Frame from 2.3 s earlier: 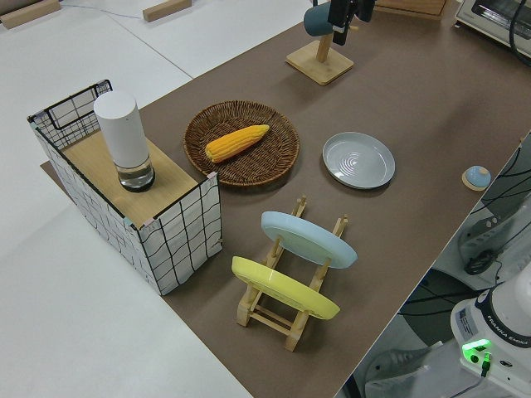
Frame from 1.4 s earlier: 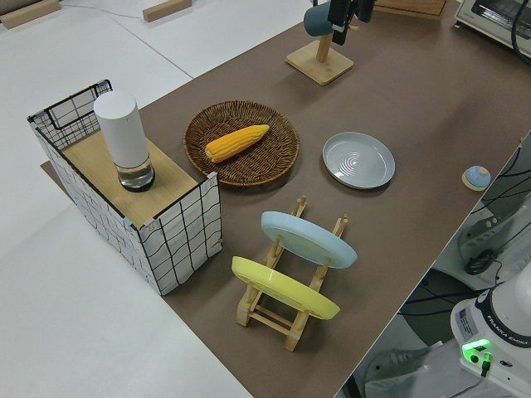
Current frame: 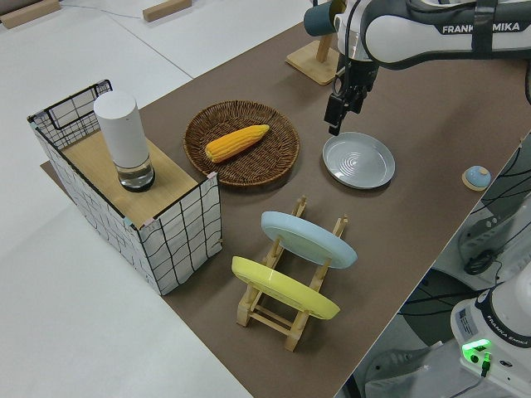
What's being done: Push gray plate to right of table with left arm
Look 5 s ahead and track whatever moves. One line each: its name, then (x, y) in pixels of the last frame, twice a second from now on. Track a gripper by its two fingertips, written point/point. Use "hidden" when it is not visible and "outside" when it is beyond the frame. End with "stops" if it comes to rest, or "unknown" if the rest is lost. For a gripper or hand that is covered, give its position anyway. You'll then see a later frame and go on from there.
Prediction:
gray plate: (358, 160) (358, 160) (358, 160) (360, 160) (361, 160) (363, 159) (376, 149) (388, 139) (399, 128) (408, 119) (415, 112)
robot's left gripper: (353, 114)/(334, 134) (355, 152)/(337, 173) (355, 177)/(339, 198) (349, 187)/(343, 195) (348, 187)/(347, 188) (352, 182)/(351, 183) (365, 172)/(365, 173) (379, 162)/(379, 163) (395, 150)/(395, 151) (404, 143)/(404, 144) (413, 134)/(413, 135)

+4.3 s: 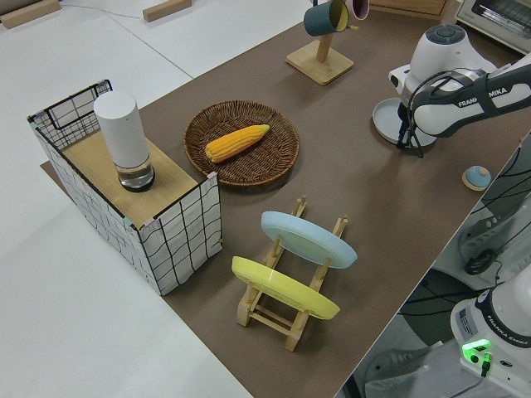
gray plate: (405, 123) (412, 116) (419, 109) (420, 107) (421, 107) (422, 104) (423, 100) (424, 98) stops
robot's left gripper: (400, 145)/(399, 146) (408, 139)/(408, 140) (415, 131)/(415, 132) (416, 130)/(416, 131) (416, 130)/(416, 131) (416, 128)/(416, 129) (420, 120)/(420, 121) (420, 119)/(420, 120) (420, 119)/(420, 120) (420, 118)/(420, 119) (426, 114)/(426, 115)

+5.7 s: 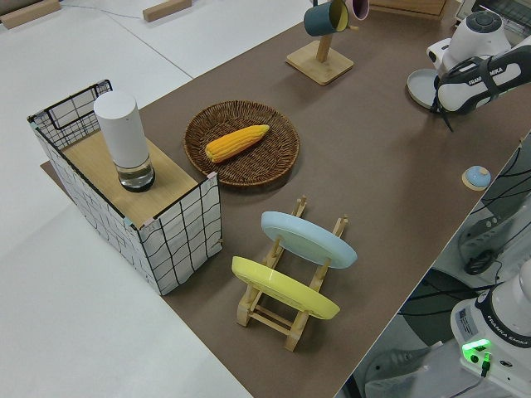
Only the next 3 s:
robot's left gripper: (433, 110)/(432, 111) (438, 107)/(435, 117) (445, 96)/(440, 117) (433, 86)/(427, 109) (403, 73)/(390, 95) (378, 60)/(358, 80) (356, 28)/(334, 48)

